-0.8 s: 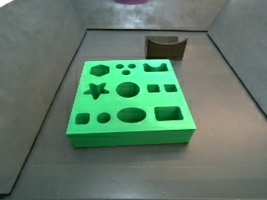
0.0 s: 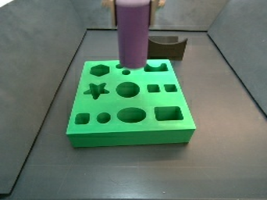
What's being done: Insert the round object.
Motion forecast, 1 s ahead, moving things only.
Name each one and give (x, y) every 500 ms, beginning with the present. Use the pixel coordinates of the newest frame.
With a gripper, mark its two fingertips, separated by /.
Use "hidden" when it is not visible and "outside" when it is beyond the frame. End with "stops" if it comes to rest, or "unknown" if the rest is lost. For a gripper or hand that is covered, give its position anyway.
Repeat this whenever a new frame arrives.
purple cylinder: (133, 33) (126, 57) (123, 68)
robot gripper: (115, 26)/(151, 25) (110, 53)/(141, 52) (108, 65)/(137, 65)

